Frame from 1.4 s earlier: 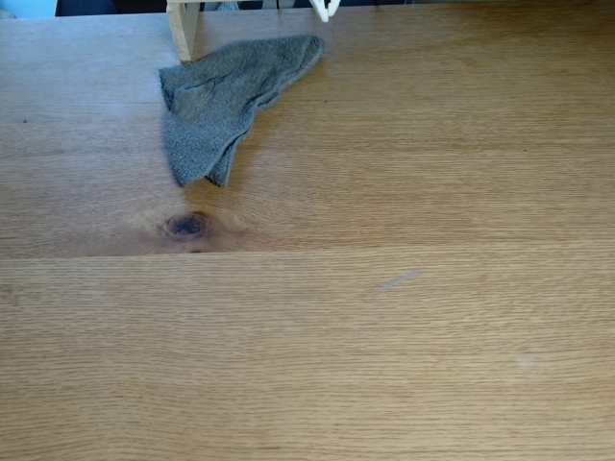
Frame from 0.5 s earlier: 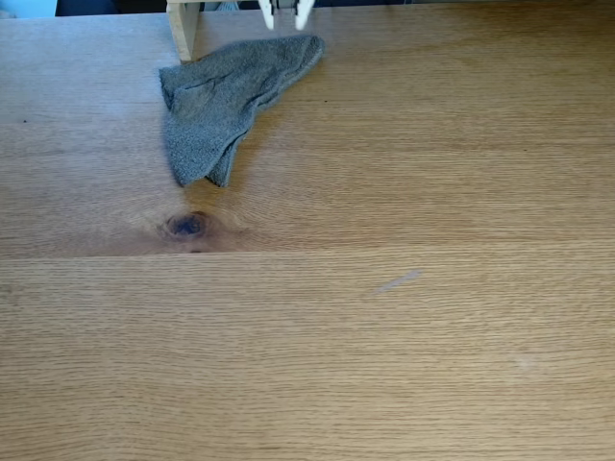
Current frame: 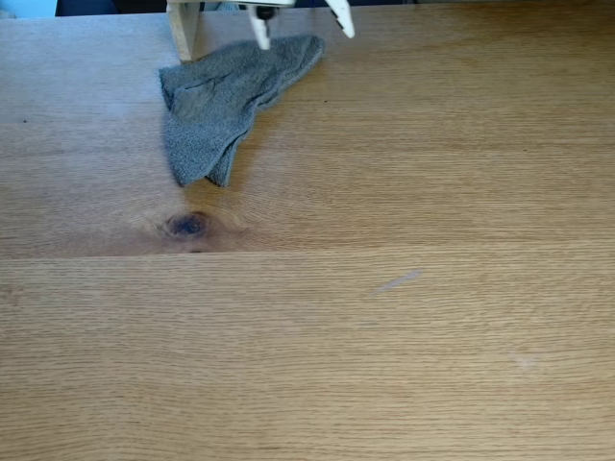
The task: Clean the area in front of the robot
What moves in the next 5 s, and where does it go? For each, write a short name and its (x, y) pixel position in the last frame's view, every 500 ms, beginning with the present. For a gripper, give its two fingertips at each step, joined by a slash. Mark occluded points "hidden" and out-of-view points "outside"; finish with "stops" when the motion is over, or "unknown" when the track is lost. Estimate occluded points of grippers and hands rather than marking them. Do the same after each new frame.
gray cloth: (223, 101) (217, 103) (212, 105) (208, 107) (208, 109) (398, 62) (497, 114) (493, 172) (472, 224) (406, 279) (381, 297)
white robot gripper: (265, 49)/(351, 37) (241, 70)/(303, 61) (216, 91)/(255, 85) (197, 104)/(217, 101) (199, 85)/(220, 86) (347, 35)/(370, 27) (444, 95)/(465, 79) (443, 157)/(465, 142) (422, 212)/(448, 200) (362, 260)/(392, 254) (344, 259)/(376, 257)

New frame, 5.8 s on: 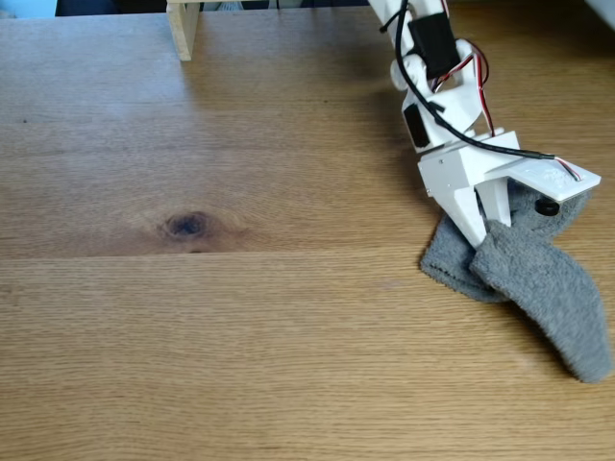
gray cloth: (524, 269) (439, 279) (316, 268) (533, 216) (504, 275) (293, 305) (285, 235) (121, 123) (121, 93) (137, 106) (137, 106)
white robot gripper: (481, 251)/(504, 236) (393, 260)/(419, 250) (289, 235)/(320, 233) (497, 191)/(521, 175) (454, 269)/(474, 253) (260, 272)/(293, 270) (258, 192)/(286, 192) (104, 88)/(130, 93) (108, 69)/(131, 70) (118, 51)/(165, 65) (285, 35)/(293, 29)

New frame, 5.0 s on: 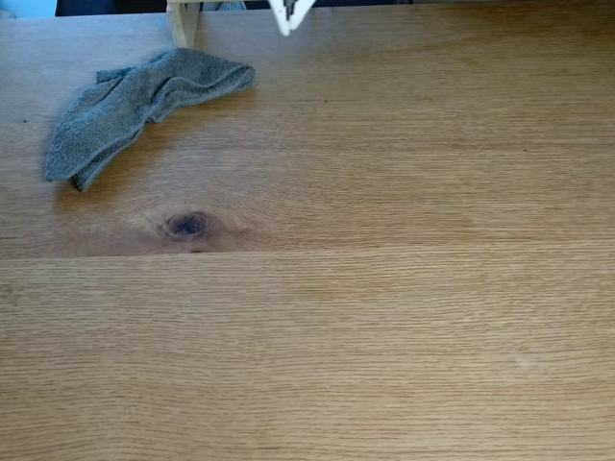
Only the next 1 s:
white robot gripper: (285, 35)/(293, 29) outside (292, 23)/(299, 17)

